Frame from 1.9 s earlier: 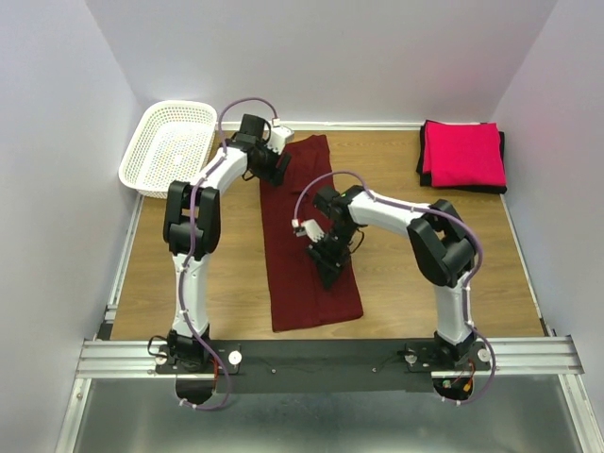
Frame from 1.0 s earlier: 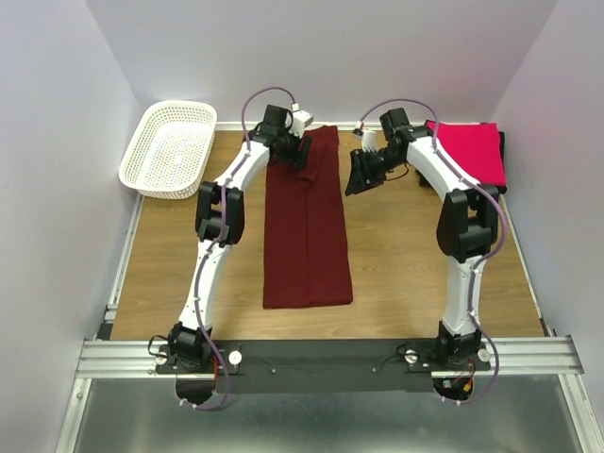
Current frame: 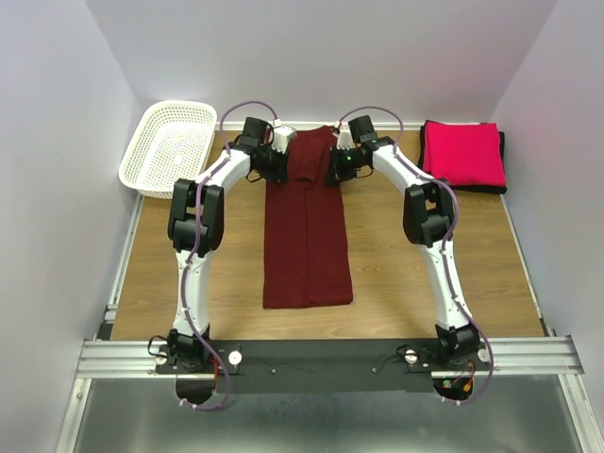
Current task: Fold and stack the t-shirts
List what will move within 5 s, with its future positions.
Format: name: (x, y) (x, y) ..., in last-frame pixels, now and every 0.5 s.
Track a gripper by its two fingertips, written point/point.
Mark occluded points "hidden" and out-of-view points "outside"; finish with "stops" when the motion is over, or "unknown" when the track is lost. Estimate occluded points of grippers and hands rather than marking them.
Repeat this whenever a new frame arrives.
maroon t-shirt: (307, 221) (309, 213) (308, 207) (308, 205) (308, 205) (308, 205) (308, 205) (308, 205) (309, 208) (307, 198) (307, 192)
robot's left gripper: (285, 179)/(287, 180) (286, 176)/(289, 177) (278, 158)/(296, 168) (250, 102)/(273, 130) (256, 251)/(255, 282) (272, 268)/(268, 284) (279, 277)/(273, 290) (276, 280)/(276, 280) (280, 274)/(280, 274) (272, 248)/(272, 248) (273, 206)/(273, 206)
robot's right gripper: (325, 184)/(326, 184) (327, 176)/(328, 176) (317, 165)/(337, 162) (341, 124)/(363, 104) (342, 284)/(344, 256) (350, 288)/(349, 273) (349, 287)/(349, 275) (347, 277)/(347, 277) (350, 276)/(350, 276) (348, 253)/(348, 253) (346, 215)/(346, 215)

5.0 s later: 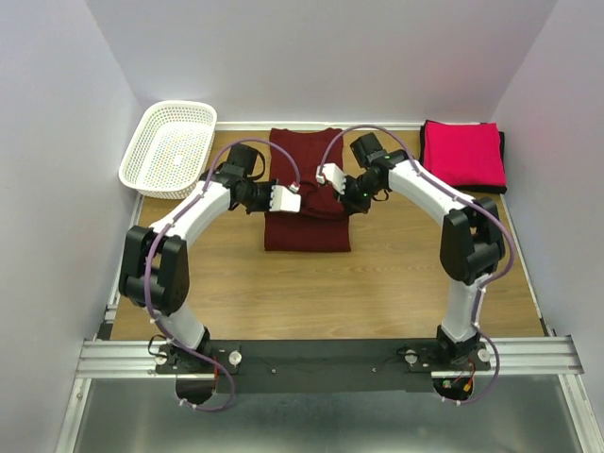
robot's left gripper: (273, 204)/(273, 204) (273, 192)/(273, 192) (270, 175)/(270, 185) (261, 196)/(264, 206) (272, 217)/(275, 224) (279, 234)/(282, 237) (267, 218)/(268, 230) (280, 248)/(278, 261) (280, 253)/(279, 257) (279, 255)/(279, 255) (277, 240)/(277, 240)
robot's right gripper: (346, 214)/(346, 214) (343, 198)/(343, 198) (340, 190)/(344, 179) (344, 197)/(350, 191) (338, 223)/(341, 222) (343, 238)/(346, 237) (357, 233)/(362, 225) (354, 254)/(355, 246) (354, 258)/(355, 249) (354, 260)/(355, 251) (354, 246)/(354, 246)

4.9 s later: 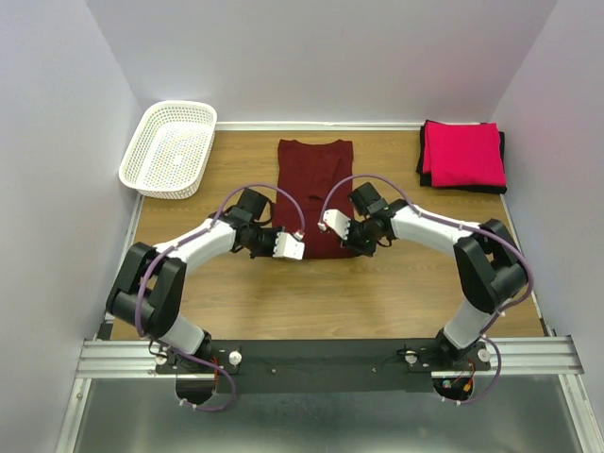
maroon t-shirt: (314, 201) (316, 194) (314, 215) (313, 231) (313, 250) (311, 262) (311, 267) (311, 267) (311, 268) (312, 267) (314, 262)
robot's left gripper: (278, 251)/(278, 251) (272, 230)/(272, 230) (273, 222)/(273, 222) (283, 202)/(283, 202) (278, 247)/(278, 247) (281, 215)/(281, 232) (311, 215)/(309, 231) (316, 242)/(315, 248) (317, 248)/(317, 248) (318, 244)/(318, 244) (322, 227)/(322, 227)
robot's right gripper: (355, 253)/(355, 253) (359, 229)/(359, 229) (365, 232)/(365, 232) (358, 220)/(358, 220) (358, 251)/(358, 251) (350, 220)/(354, 213) (335, 212)/(337, 211) (331, 213)/(333, 213) (320, 229)/(321, 230) (317, 245)/(318, 246) (317, 245)/(318, 246)

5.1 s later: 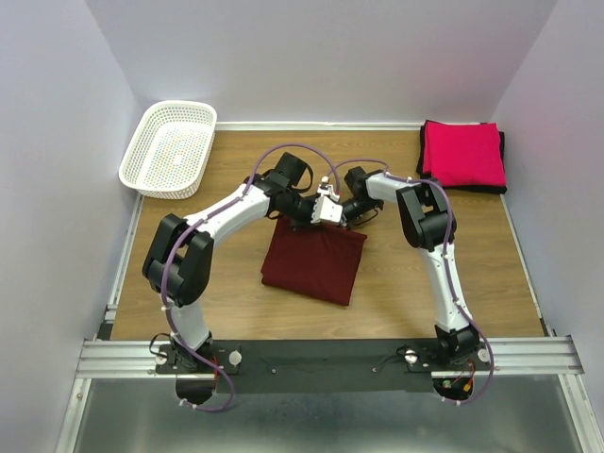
maroon t-shirt: (314, 260) (315, 259) (316, 256) (315, 260) (318, 249) (320, 237) (320, 237) (319, 236) (318, 235) (319, 231) (325, 223)
robot's left gripper: (322, 226)/(322, 226) (323, 223)/(323, 223) (325, 218)/(325, 218) (322, 225)/(322, 225) (324, 230)/(324, 230) (327, 187)/(326, 201) (291, 177)/(297, 190) (293, 191)/(299, 200) (297, 199)/(297, 199) (291, 194)/(291, 194) (291, 189)/(291, 189)
robot's right gripper: (317, 245)/(318, 246) (317, 245)/(318, 246) (318, 245)/(318, 246) (317, 243)/(319, 244) (314, 222)/(326, 216) (333, 189)/(347, 185) (355, 203)/(364, 203) (355, 214)/(361, 215) (357, 217)/(359, 217) (362, 205)/(362, 205) (366, 201)/(366, 201)

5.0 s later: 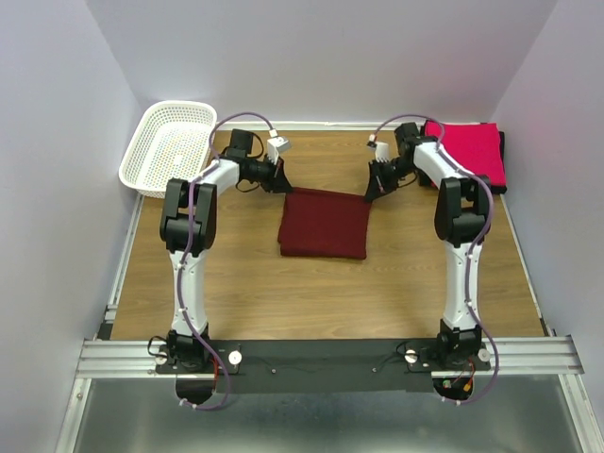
robot's left gripper: (291, 189)/(291, 189) (281, 172)/(292, 180) (303, 195)/(310, 192) (291, 182)/(300, 182) (306, 222)/(316, 218) (312, 224)/(322, 226) (313, 237)/(322, 235) (295, 236)/(304, 235) (287, 177)/(303, 190) (350, 201)/(353, 227) (370, 245)/(364, 261)
robot's right gripper: (366, 201)/(366, 201) (354, 177)/(368, 181) (333, 191)/(343, 202) (339, 186)/(349, 196) (332, 214)/(341, 228) (335, 211)/(343, 226) (329, 229)/(336, 245) (343, 233)/(349, 248) (355, 247)/(367, 257) (386, 218)/(400, 229) (391, 219)/(406, 232)

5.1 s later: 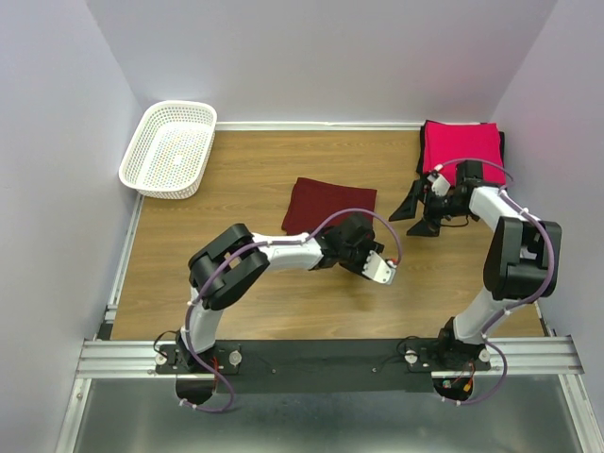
maroon t-shirt: (329, 215) (330, 215) (330, 213) (333, 214) (334, 213) (346, 203) (378, 173) (410, 152) (424, 140) (435, 133) (444, 126)
robot's left gripper: (368, 247)/(363, 261) (367, 242)/(367, 242) (371, 235)/(371, 235) (375, 235)/(375, 235) (380, 224)/(380, 224) (368, 212)/(369, 224) (318, 192)/(326, 217) (311, 200)/(320, 224) (308, 208)/(317, 232) stops
robot's right gripper: (391, 219)/(406, 232) (385, 225)/(398, 242) (367, 209)/(376, 227) (357, 203)/(363, 219) (353, 196)/(357, 205) (355, 182)/(355, 182) (386, 146)/(386, 146) (412, 128)/(412, 128) (423, 114)/(423, 114) (431, 103)/(431, 103) (452, 100)/(452, 100)

